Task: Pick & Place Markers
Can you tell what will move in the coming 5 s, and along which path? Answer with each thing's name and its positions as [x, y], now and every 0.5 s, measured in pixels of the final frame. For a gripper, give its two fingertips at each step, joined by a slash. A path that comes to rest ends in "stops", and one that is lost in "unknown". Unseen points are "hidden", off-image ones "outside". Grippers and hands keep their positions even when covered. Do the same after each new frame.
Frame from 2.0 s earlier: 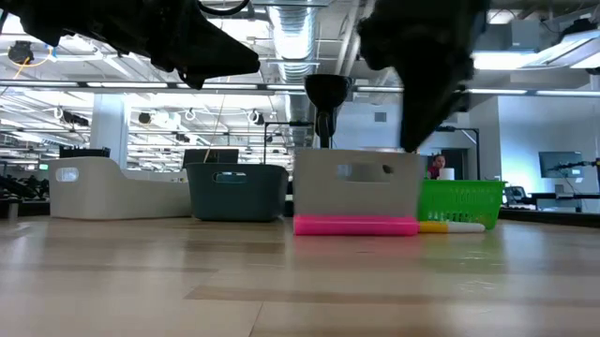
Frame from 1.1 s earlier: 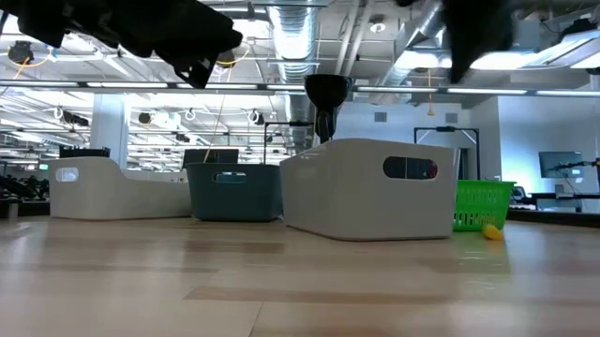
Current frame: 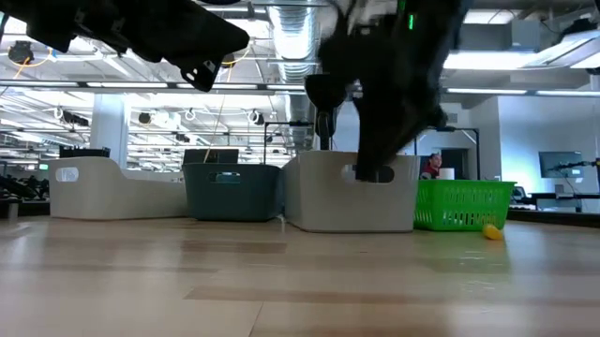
pink highlighter marker: hidden hidden hidden hidden hidden hidden [333, 83] [303, 80] [278, 76] [269, 73] [260, 70]
robot's left gripper: [246, 41]/[246, 41] [242, 43]/[242, 43] [242, 43]/[242, 43] [239, 39]/[238, 39] [239, 35]/[239, 35] [240, 33]/[240, 33] [234, 28]/[227, 21] [248, 51]/[231, 32] stops
robot's right gripper: [362, 184]/[362, 184] outside outside outside outside outside [347, 102]/[352, 104] [268, 83]/[276, 85] [286, 85]/[293, 90] [271, 78]/[279, 83] [266, 79]/[274, 82]

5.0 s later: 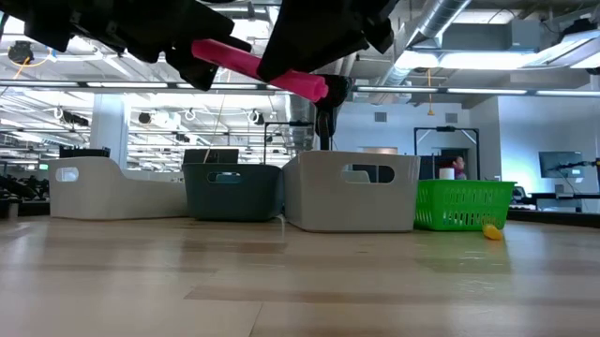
pink highlighter marker: [260, 70] [258, 68] [255, 66] [240, 88] [208, 85] [161, 161] hidden hidden hidden hidden hidden
robot's left gripper: [248, 50]/[232, 32] [245, 60]/[229, 43] [240, 56]/[233, 48] [247, 95]/[245, 90] [198, 76]/[200, 75] [156, 149]/[160, 149] [141, 180]/[148, 181] [163, 156]/[172, 156] [181, 125]/[189, 121] [185, 122]/[191, 117] [186, 121]/[192, 115]
robot's right gripper: [266, 79]/[274, 82] [251, 64]/[259, 68] [251, 69]/[259, 73] [252, 68]/[275, 71] [303, 99]/[325, 92] [297, 100]/[319, 96] [285, 101]/[311, 101] [365, 49]/[385, 50] [480, 107]/[504, 103] [463, 87]/[489, 93] [470, 189]/[503, 197]

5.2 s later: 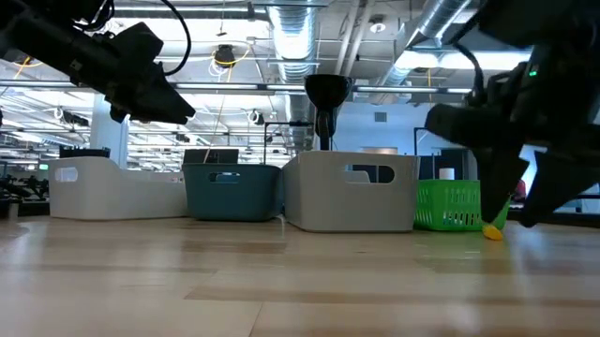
white marker with yellow cap: [492, 231] [496, 232] [499, 205] [473, 131] [453, 168] hidden hidden hidden hidden hidden hidden
robot's left gripper: [186, 121]/[193, 114] [186, 120]/[193, 114] [186, 120]/[193, 114] [187, 119]/[193, 113] [188, 119]/[194, 112] [188, 118]/[194, 112] [184, 89]/[185, 84] [160, 82]/[160, 82] [153, 81]/[153, 81] [158, 86]/[158, 86] [161, 100]/[161, 99]
robot's right gripper: [484, 220]/[519, 225] [478, 235]/[509, 236] [476, 237]/[480, 237] [452, 107]/[455, 107] [430, 174]/[434, 173] [417, 178]/[434, 173] [421, 64]/[430, 67] [452, 29]/[446, 39] [498, 29]/[486, 39] [495, 54]/[483, 61] [492, 61]/[481, 67]

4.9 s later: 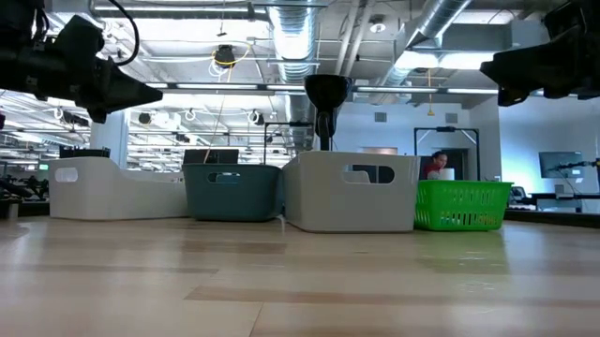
robot's left gripper: [161, 97]/[161, 96] [163, 110]/[163, 109] [162, 101]/[162, 101] [158, 79]/[158, 78] [158, 78]/[158, 77] [160, 85]/[160, 85] [163, 98]/[163, 98] [164, 106]/[164, 105] stops

